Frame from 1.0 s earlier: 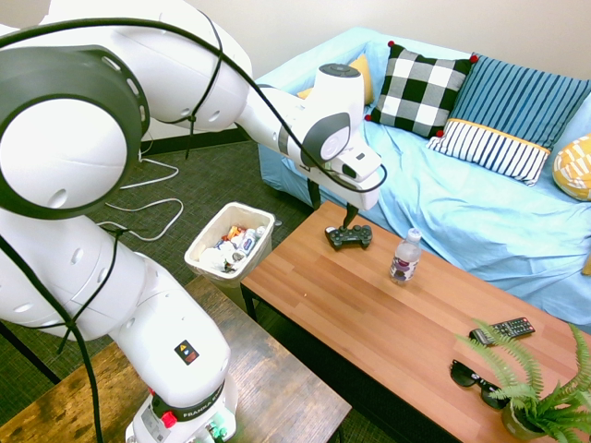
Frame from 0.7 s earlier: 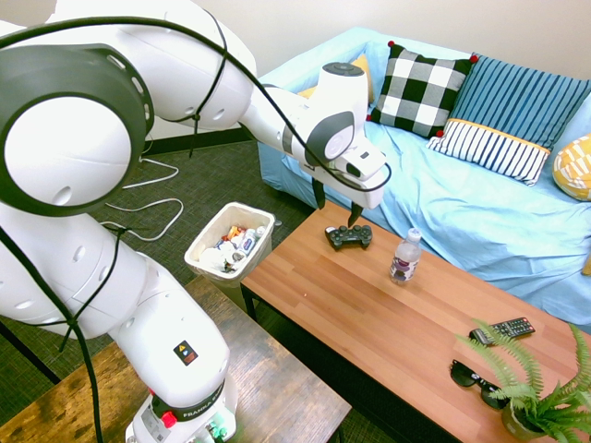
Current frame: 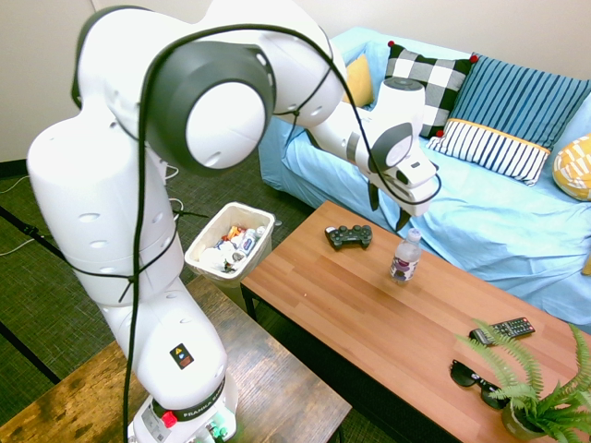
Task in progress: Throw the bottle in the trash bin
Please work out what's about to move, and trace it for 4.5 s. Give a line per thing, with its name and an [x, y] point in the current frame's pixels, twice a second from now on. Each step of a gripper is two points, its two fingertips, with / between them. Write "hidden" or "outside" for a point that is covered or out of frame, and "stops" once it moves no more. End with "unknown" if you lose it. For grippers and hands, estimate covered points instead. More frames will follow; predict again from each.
clear plastic water bottle: [405, 258] [405, 258] [405, 258] [406, 258] [406, 258] [394, 218] [329, 189] [262, 171] [244, 189] [232, 195]
robot gripper: [375, 211]/[397, 231] [397, 225]/[416, 246] [400, 231]/[416, 252] [403, 235]/[416, 251] [406, 240]/[415, 250] [392, 201]/[402, 211] [325, 169]/[333, 179] [255, 150]/[263, 159] [235, 171]/[244, 179] [227, 180]/[238, 188]

